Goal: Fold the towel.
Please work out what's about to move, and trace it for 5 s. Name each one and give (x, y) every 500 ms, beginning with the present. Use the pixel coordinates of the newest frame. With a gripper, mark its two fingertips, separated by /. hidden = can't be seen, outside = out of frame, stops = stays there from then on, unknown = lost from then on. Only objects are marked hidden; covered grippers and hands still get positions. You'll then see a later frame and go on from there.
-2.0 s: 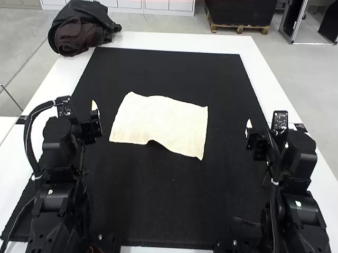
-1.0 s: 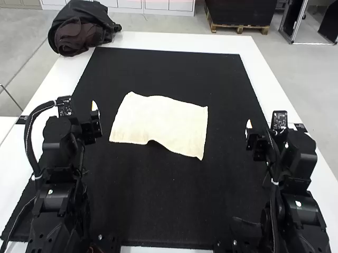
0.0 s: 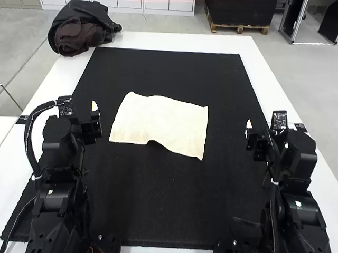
robot's left gripper: (66, 110)/(94, 104) (65, 109)/(94, 103) (65, 108)/(94, 103) (65, 108)/(94, 103) (57, 86)/(89, 84) outside/(76, 4) (68, 32)/(96, 35) (98, 93)/(120, 98) (108, 104)/(127, 108) (113, 98)/(132, 102) (116, 95)/(133, 99)
robot's right gripper: (251, 121)/(278, 118) (251, 121)/(278, 118) (251, 121)/(278, 118) (251, 121)/(278, 118) (256, 105)/(286, 100) (276, 31)/(315, 23) (244, 77)/(267, 77) (228, 109)/(248, 109) (218, 110)/(236, 112) (207, 107)/(223, 109) (203, 105)/(219, 107)

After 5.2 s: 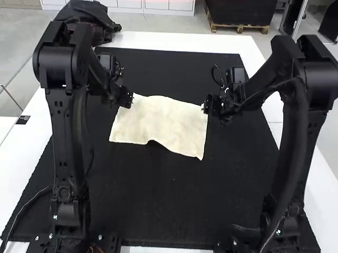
cream towel: (161, 124) (161, 124) (161, 124) (161, 124) (160, 124) (159, 121) (158, 117) (157, 119) (156, 121) (156, 125) (155, 130)
robot's left gripper: (115, 94)/(132, 98) (113, 97)/(130, 100) (114, 99)/(130, 103) (115, 100)/(131, 103) (127, 102)/(127, 102) (124, 99)/(124, 99) (121, 82)/(121, 82) (118, 87)/(118, 87) (113, 91)/(113, 91) (112, 95)/(112, 95) (111, 107)/(111, 107)
robot's right gripper: (202, 106)/(218, 108) (198, 108)/(213, 109) (197, 109)/(212, 110) (196, 109)/(211, 109) (203, 109)/(203, 109) (207, 104)/(207, 104) (208, 97)/(208, 97) (205, 103)/(205, 103) (205, 104)/(205, 104) (206, 111)/(206, 111) (206, 121)/(206, 121)

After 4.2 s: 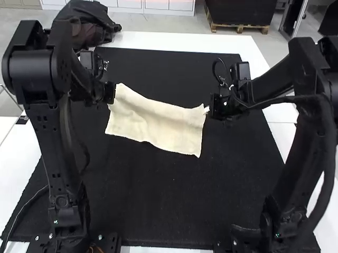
cream towel: (156, 122) (156, 127) (155, 132) (155, 134) (154, 134) (153, 134) (153, 134) (156, 133) (158, 132) (155, 130) (148, 130)
robot's left gripper: (113, 90)/(113, 90) (111, 101)/(111, 101) (111, 110)/(111, 110) (109, 116)/(109, 116) (95, 114)/(114, 116) (87, 106)/(107, 105) (86, 103)/(107, 102) (85, 97)/(106, 96) (84, 95)/(106, 93) (84, 91)/(105, 89) (81, 84)/(103, 83)
robot's right gripper: (205, 108)/(205, 108) (206, 116)/(206, 116) (207, 128)/(207, 128) (207, 139)/(207, 139) (200, 139)/(215, 141) (191, 134)/(205, 135) (189, 134)/(204, 135) (196, 138)/(197, 138) (203, 124)/(203, 124) (196, 114)/(196, 114) (172, 113)/(172, 113)

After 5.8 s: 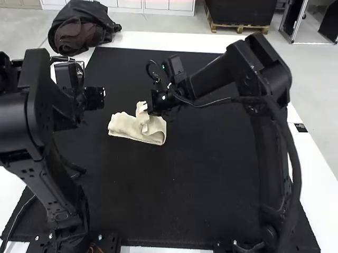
cream towel: (138, 126) (136, 125) (132, 124) (129, 124) stops
robot's left gripper: (80, 91)/(102, 88) (79, 89)/(102, 86) (78, 89)/(100, 86) (78, 90)/(100, 87) (78, 93)/(101, 89) (78, 91)/(100, 88) (78, 91)/(100, 87) (76, 84)/(99, 81) (75, 82)/(98, 78) (71, 67)/(95, 62) (69, 22)/(96, 18)
robot's right gripper: (140, 108)/(140, 108) (129, 107)/(129, 107) (120, 104)/(120, 104) (107, 98)/(121, 98) (122, 95)/(123, 95) (119, 108)/(119, 108) (117, 119)/(117, 119) (117, 120)/(117, 120) (117, 124)/(117, 124) (118, 71)/(118, 71) outside/(149, 6)

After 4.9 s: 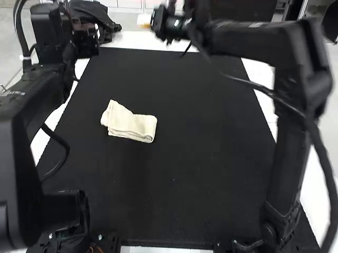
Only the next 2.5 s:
robot's left gripper: (69, 31)/(96, 26) outside outside outside (65, 50)/(101, 60) (74, 102)/(103, 105)
robot's right gripper: (137, 18)/(139, 20) outside outside outside (278, 69)/(315, 74) (259, 116)/(288, 120)

